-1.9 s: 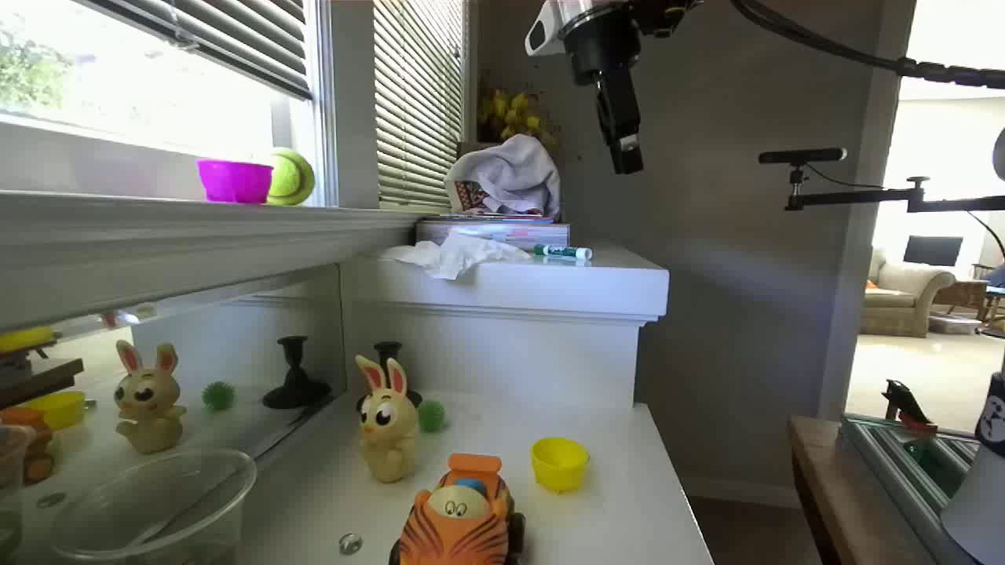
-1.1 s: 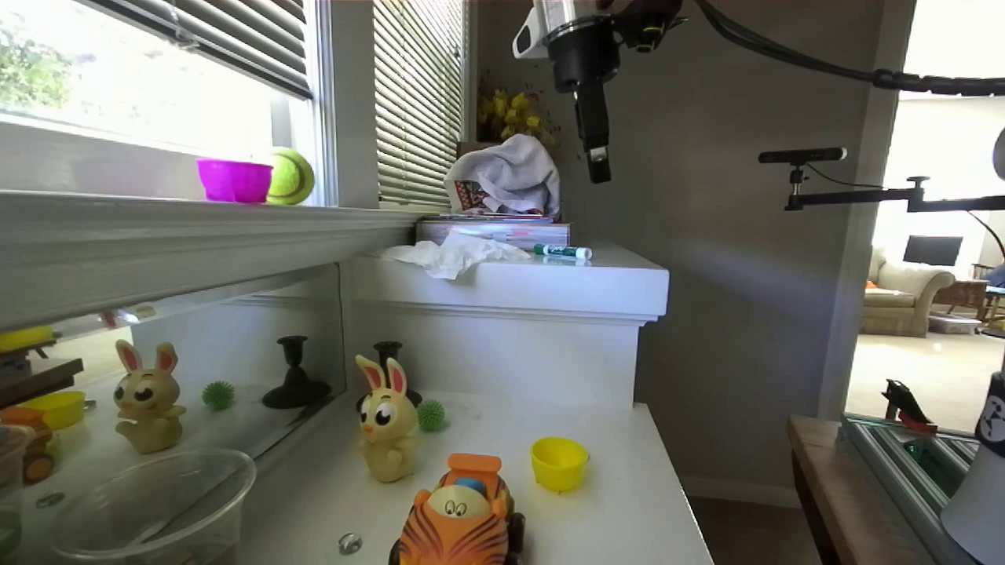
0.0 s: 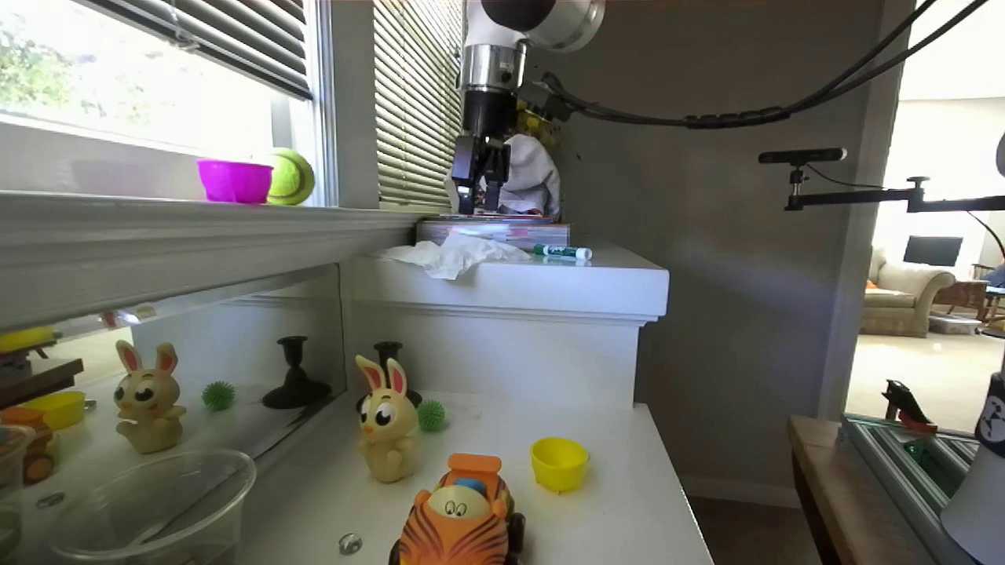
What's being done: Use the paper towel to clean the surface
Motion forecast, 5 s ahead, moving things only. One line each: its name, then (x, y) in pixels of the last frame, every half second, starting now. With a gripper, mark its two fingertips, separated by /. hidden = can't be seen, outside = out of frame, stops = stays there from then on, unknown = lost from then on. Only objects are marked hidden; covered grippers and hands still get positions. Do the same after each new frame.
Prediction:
white paper towel: (455, 253) (455, 253) (455, 254) (455, 256) (457, 256) (463, 251) (468, 246) (484, 235) (511, 253) (537, 300) (531, 343)
gripper: (491, 210)/(468, 214) (473, 230)/(447, 234) (475, 240)/(449, 244) (474, 243)/(447, 248) (473, 248)/(448, 253) (465, 255)/(453, 257) (455, 248)/(455, 248) (481, 224)/(481, 224) (514, 241)/(514, 241) (540, 289)/(540, 289) (536, 337)/(536, 337)

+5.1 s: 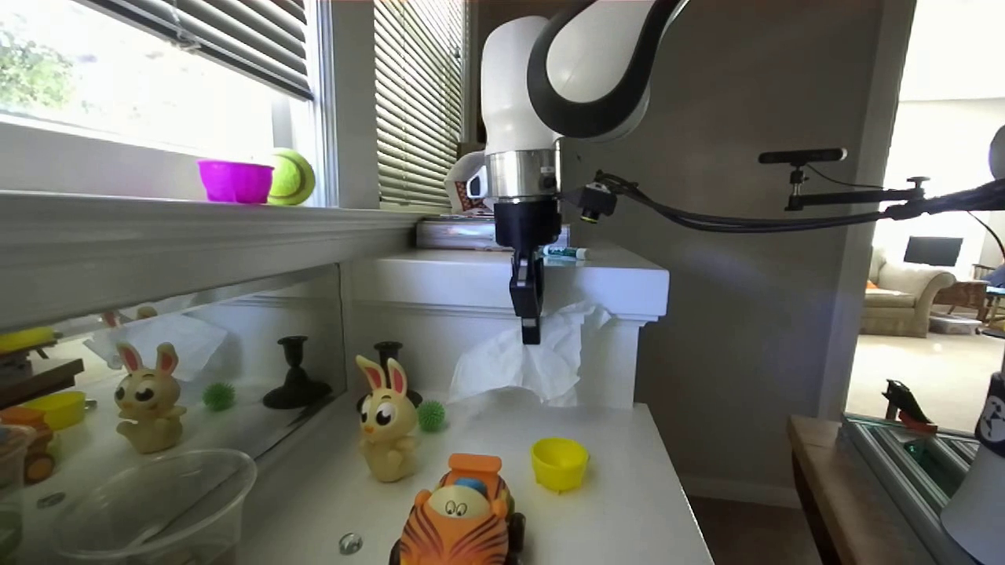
white paper towel: (529, 355) (538, 361) (512, 355) (500, 380) (502, 389) (505, 395) (507, 400) (508, 404) (504, 405) (495, 404) (479, 405)
gripper: (531, 341)/(531, 341) (539, 346)/(539, 347) (509, 339)/(509, 339) (498, 363)/(498, 363) (505, 379)/(505, 379) (510, 384)/(510, 384) (507, 390)/(506, 390) (505, 403)/(505, 403) (505, 413)/(505, 414) (495, 411)/(495, 411) (466, 406)/(465, 406)

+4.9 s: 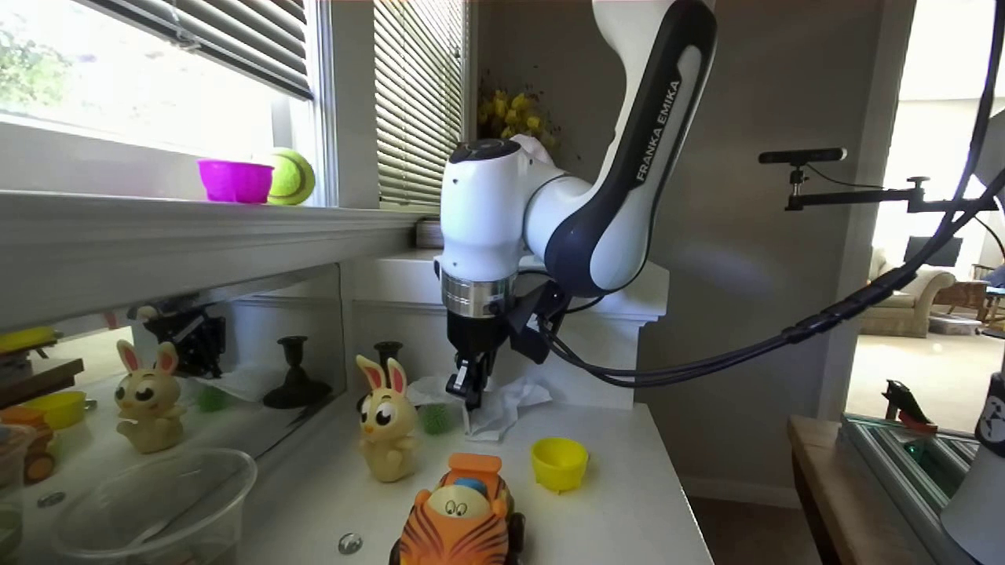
white paper towel: (482, 403) (469, 408) (467, 408) (467, 408) (465, 408) (461, 407) (457, 407) (451, 405) (444, 404) stops
green spiky ball: (438, 417) (426, 417) (426, 417) (427, 417) (426, 417) (424, 416) (423, 414) (418, 415) stops
gripper: (473, 407)/(473, 408) (453, 408)/(452, 409) (454, 415)/(454, 415) (456, 413)/(456, 414) (446, 407)/(446, 407) (444, 405)/(444, 406) (445, 405)/(444, 406) (442, 407)/(442, 407) (426, 406)/(426, 407) (428, 410)/(427, 410) (434, 414)/(434, 414)

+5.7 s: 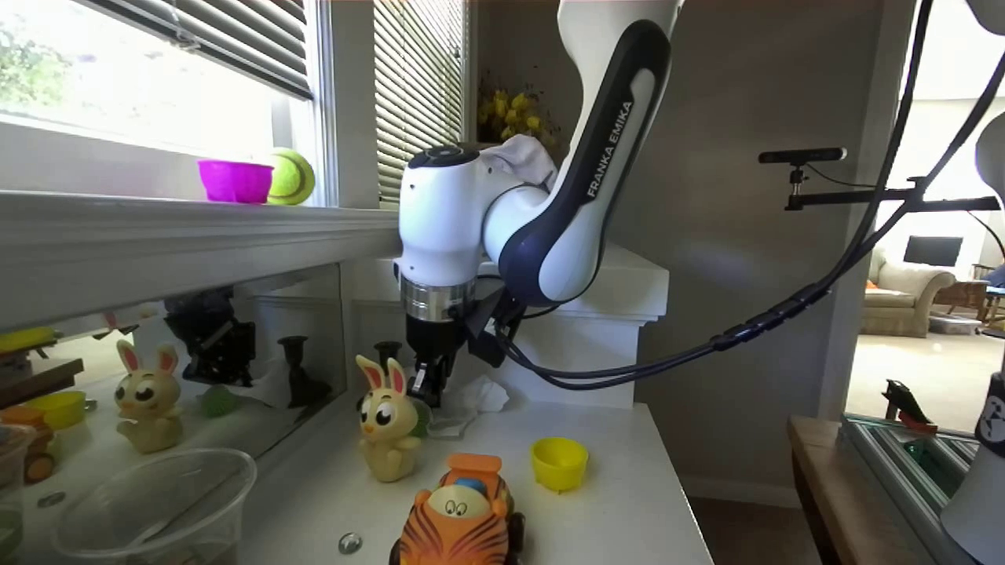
white paper towel: (446, 403) (445, 405) (444, 406) (441, 401) (438, 386) (434, 370) (426, 338) (428, 281) (445, 238) (474, 232) (466, 240)
gripper: (432, 408)/(432, 409) (423, 405)/(422, 406) (422, 409)/(422, 410) (428, 414)/(428, 415) (442, 404)/(442, 404) (440, 361)/(440, 362) (422, 321)/(422, 321) (436, 265)/(436, 265) (448, 206)/(448, 206) (479, 227)/(479, 227) (477, 249)/(470, 252)

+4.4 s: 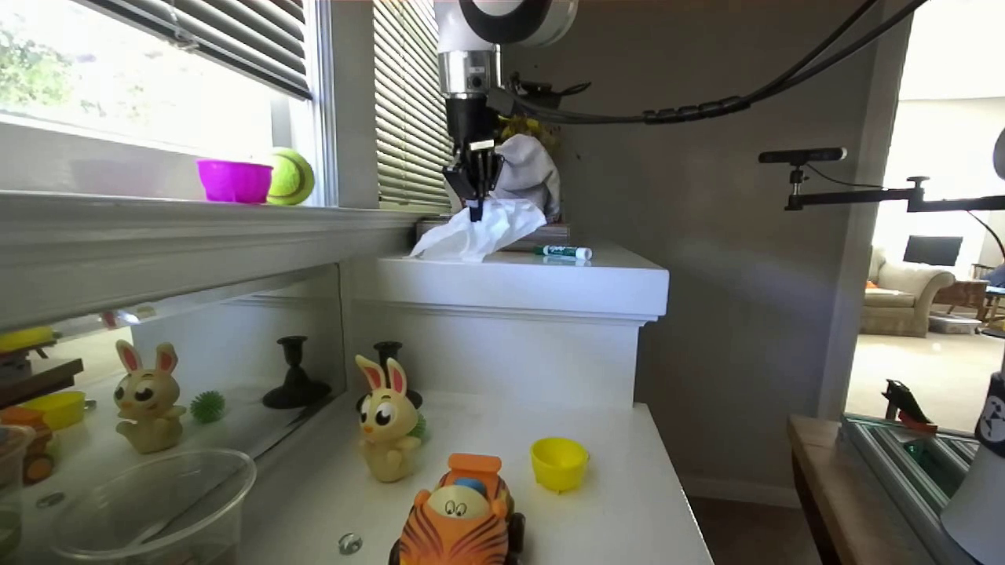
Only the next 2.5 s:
white paper towel: (476, 231) (467, 238) (460, 245) stops
gripper: (479, 221)/(478, 221) (477, 251)/(474, 253) (477, 219)/(456, 228) (475, 178)/(443, 188) (450, 170)/(411, 167) (451, 167)/(412, 162)

